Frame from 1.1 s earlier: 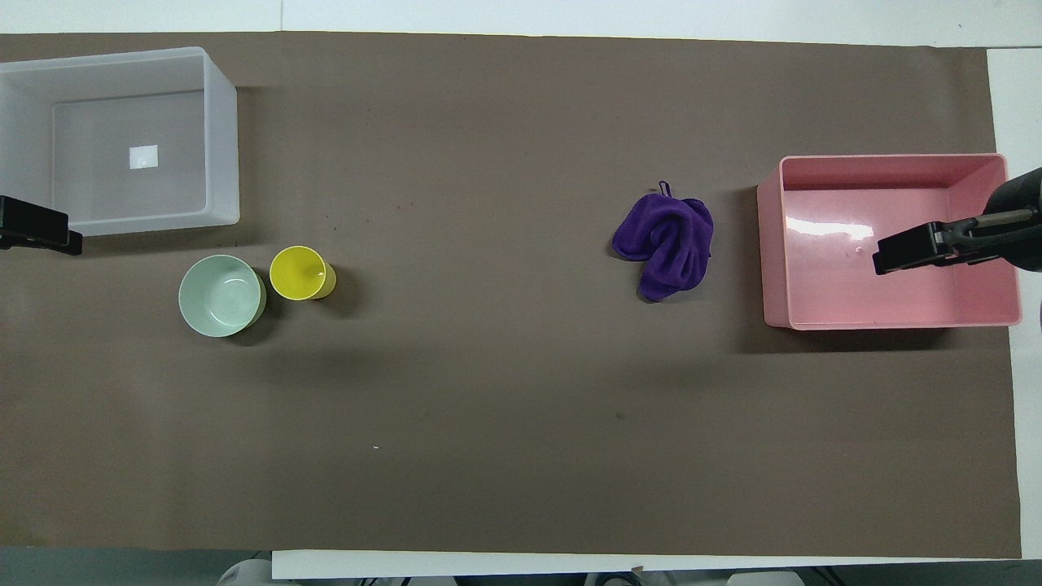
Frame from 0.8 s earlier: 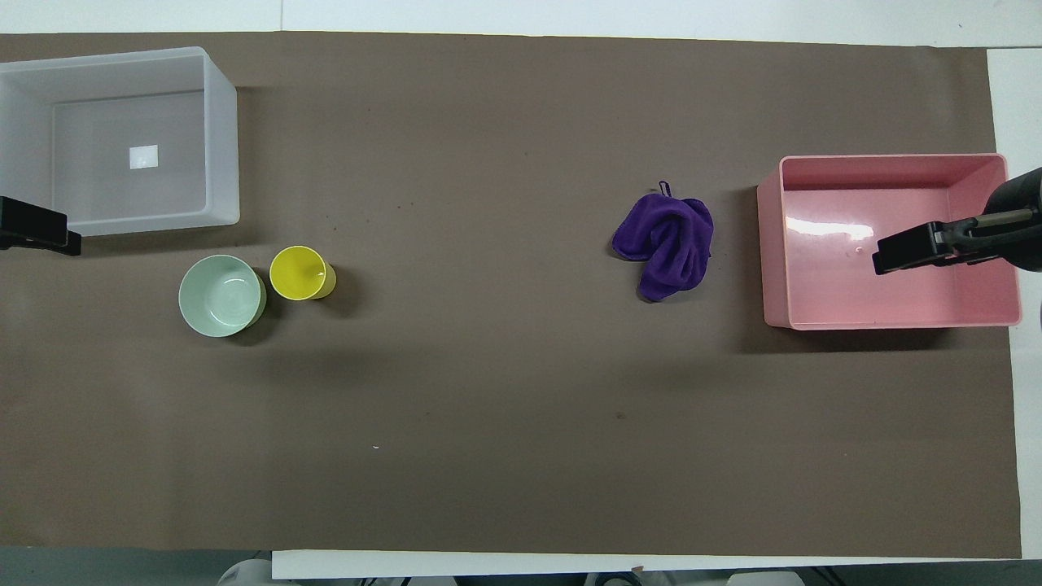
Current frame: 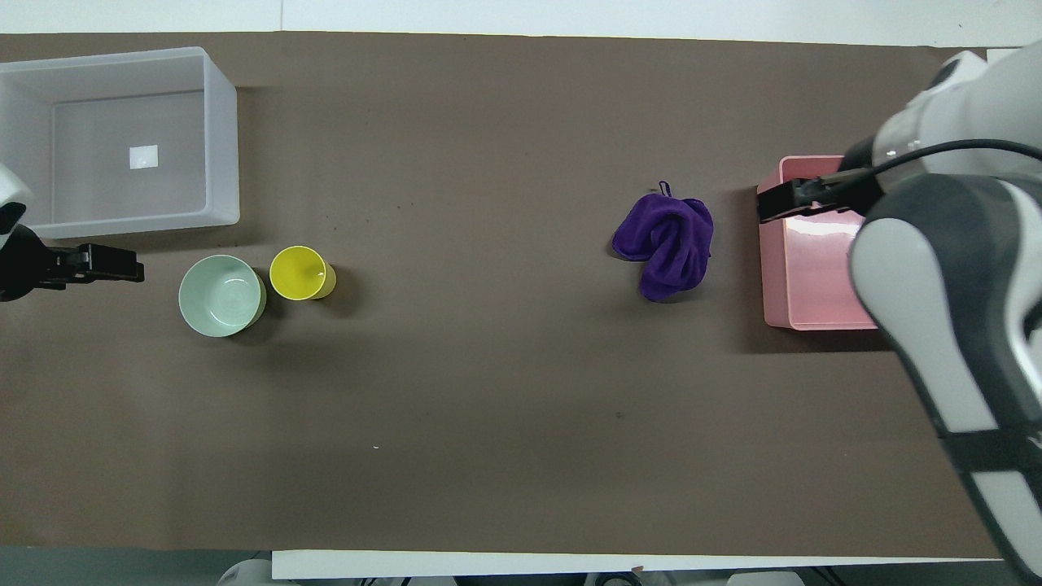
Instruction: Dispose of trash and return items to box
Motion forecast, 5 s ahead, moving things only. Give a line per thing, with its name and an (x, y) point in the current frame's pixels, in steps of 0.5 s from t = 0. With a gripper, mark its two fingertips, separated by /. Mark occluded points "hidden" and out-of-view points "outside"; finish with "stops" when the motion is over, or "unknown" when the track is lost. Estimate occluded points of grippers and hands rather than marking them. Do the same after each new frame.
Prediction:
pale green bowl: (221, 295) (221, 295) (223, 295) (182, 264) (126, 143) (152, 135) (156, 146) stops
yellow cup: (301, 273) (301, 273) (301, 273) (301, 273) (301, 273) (301, 273) (301, 273) (301, 273) (301, 273) (300, 270) (263, 221)
purple cloth: (664, 243) (664, 243) (666, 246) (667, 249) (718, 235) (853, 234) (883, 259) (858, 269) (842, 265) stops
robot's left gripper: (137, 272)/(65, 280) (191, 301)/(129, 309) (220, 314)/(193, 318) (148, 272)/(147, 272) (87, 154)/(85, 154) (125, 148)/(120, 150) (134, 152)/(107, 161) (168, 154)/(102, 171) (301, 266)/(242, 282) (297, 285)/(278, 291) (238, 225)/(236, 225)
robot's right gripper: (834, 205)/(762, 214) (718, 193)/(661, 205) (693, 213)/(653, 221) (675, 222)/(668, 223) (728, 204)/(721, 205) (880, 197)/(871, 198) (908, 232)/(901, 232) (881, 244)/(870, 244) (913, 238)/(859, 238) (926, 233)/(856, 236) (965, 270)/(886, 276)

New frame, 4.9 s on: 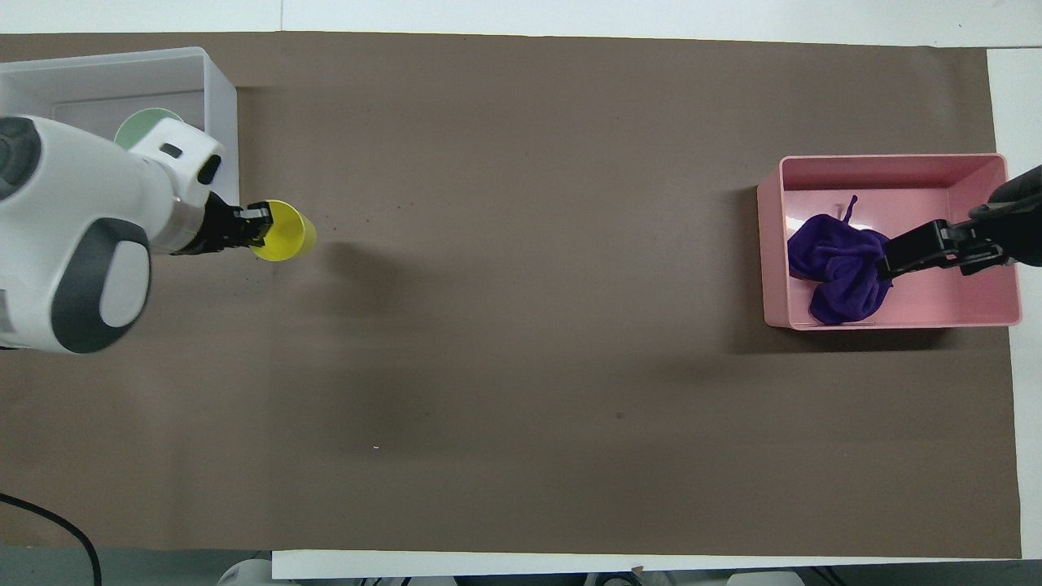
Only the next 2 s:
yellow cup: (280, 231) (135, 146) (146, 150) stops
robot's left gripper: (255, 236)/(253, 237) (68, 148)/(66, 149) (123, 162)/(121, 163) (104, 139)/(51, 159) (85, 192)/(1, 208)
robot's right gripper: (959, 266)/(881, 271) (980, 289)/(898, 297) (976, 279)/(892, 290) stops

